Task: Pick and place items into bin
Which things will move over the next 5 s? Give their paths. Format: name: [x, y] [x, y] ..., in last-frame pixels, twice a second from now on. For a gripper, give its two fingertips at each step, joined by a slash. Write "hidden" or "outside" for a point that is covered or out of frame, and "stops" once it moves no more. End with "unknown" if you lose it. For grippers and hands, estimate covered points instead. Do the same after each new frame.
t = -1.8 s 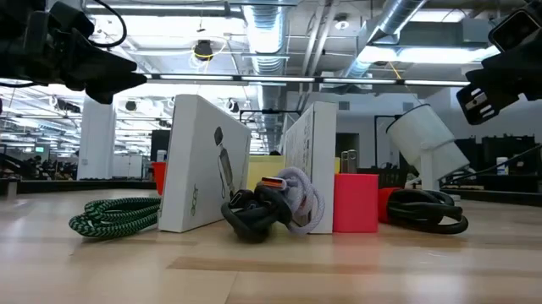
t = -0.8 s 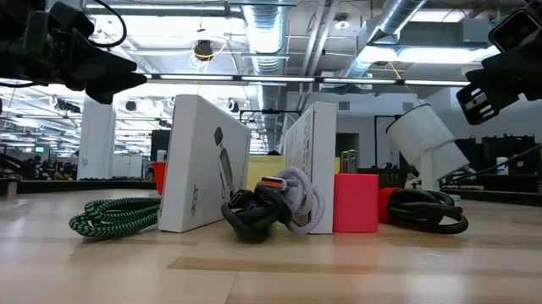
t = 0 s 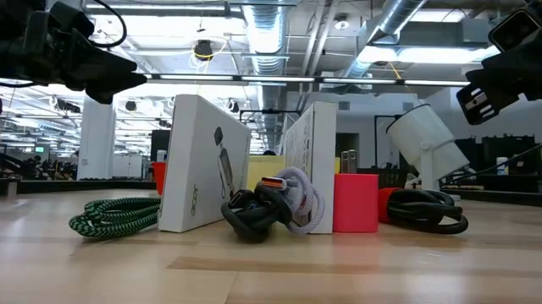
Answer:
robot's right gripper: [481, 70]/[467, 80] [481, 70]/[467, 80] [481, 70]/[467, 80] [481, 71]/[466, 80] [475, 72]/[461, 78] [458, 46]/[446, 52] outside outside outside outside outside

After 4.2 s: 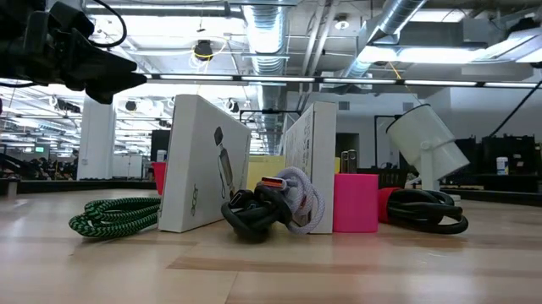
robot's right gripper: outside outside outside/[350, 6] [331, 25]/[350, 50] [320, 61]/[349, 88] [298, 37]/[330, 66] [274, 18]/[306, 50] [290, 51]/[326, 80] [298, 69]/[332, 94] [297, 70]/[329, 95] [304, 56]/[333, 83]

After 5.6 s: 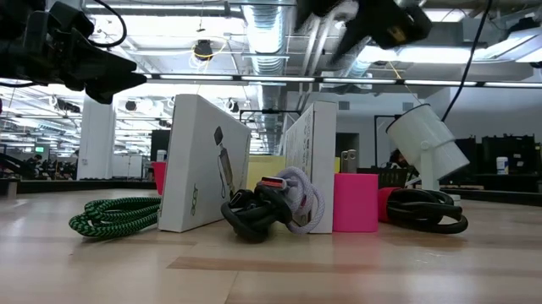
pink wall charger: [354, 199] [354, 199] [354, 199] [354, 199] [354, 199] [354, 199] [354, 199] [356, 199] [364, 199] stops
robot's right gripper: [302, 43]/[334, 70] [280, 23]/[312, 42] [275, 51]/[310, 67] [280, 83]/[316, 97] [280, 104]/[317, 115] [283, 129]/[320, 136] [283, 133]/[318, 140] [291, 134]/[311, 138] [293, 135]/[310, 138] [292, 135]/[307, 138] [288, 136]/[303, 139]

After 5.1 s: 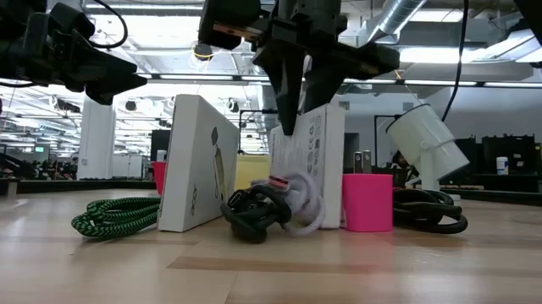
white box with printed label: [307, 166] [318, 117] [308, 91] [303, 91] [356, 95] [371, 108] [367, 118] [365, 120] [363, 120] [362, 130] [362, 171]
coiled lavender cable: [294, 203] [311, 214] stops
robot's right gripper: [292, 132]/[306, 134] [305, 93]/[318, 95] [299, 73]/[308, 75] [299, 75]/[306, 76] [351, 77]/[358, 78] [364, 97]/[370, 97] [358, 109]/[364, 108] [357, 108]/[363, 108] [355, 108]/[360, 108] stops

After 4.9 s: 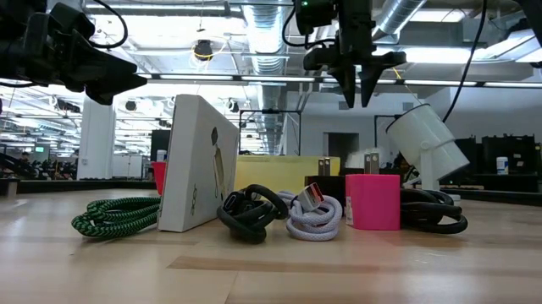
robot's right gripper: [351, 108]/[363, 107] [351, 108]/[363, 107] [329, 101]/[342, 103] [326, 80]/[340, 85] [326, 64]/[345, 72] [269, 84]/[295, 97] [230, 57]/[268, 82] [228, 56]/[268, 82] [223, 50]/[262, 78] outside/[178, 11] outside

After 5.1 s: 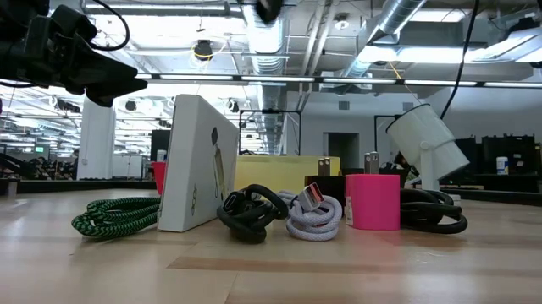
robot's right gripper: outside [240, 29]/[272, 40] [233, 49]/[266, 59] [220, 62]/[256, 71] [220, 60]/[256, 68] [208, 77]/[241, 84] [203, 74]/[240, 85] [199, 76]/[235, 89] [208, 80]/[241, 92] [203, 79]/[237, 91] [203, 78]/[238, 90]

